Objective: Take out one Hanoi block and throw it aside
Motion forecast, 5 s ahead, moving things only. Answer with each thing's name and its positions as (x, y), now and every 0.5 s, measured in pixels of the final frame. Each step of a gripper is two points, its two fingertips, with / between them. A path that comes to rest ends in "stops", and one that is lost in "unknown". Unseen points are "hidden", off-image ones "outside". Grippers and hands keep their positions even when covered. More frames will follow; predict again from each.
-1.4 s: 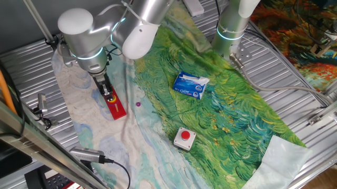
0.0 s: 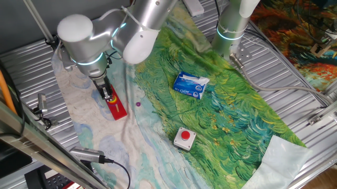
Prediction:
small red Hanoi ring: (112, 98) (112, 98) (111, 97) (111, 95) (112, 91) (119, 86) (124, 86) (129, 88) (131, 90) (133, 94) (135, 97)
gripper: (110, 100)/(109, 97) (111, 100)/(109, 96) (110, 100)/(109, 97) (110, 98)/(109, 95) (111, 94)/(110, 91) (118, 90)/(117, 87) (125, 90)/(124, 87) (129, 91)/(128, 88) (130, 100)/(129, 96) stops

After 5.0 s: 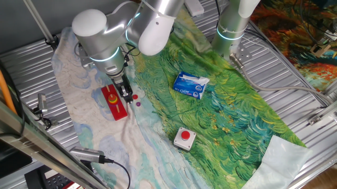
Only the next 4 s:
gripper: (131, 102)/(128, 95) (131, 105)/(127, 90) (132, 105)/(126, 88) (131, 104)/(127, 92) (130, 100)/(129, 96) stops

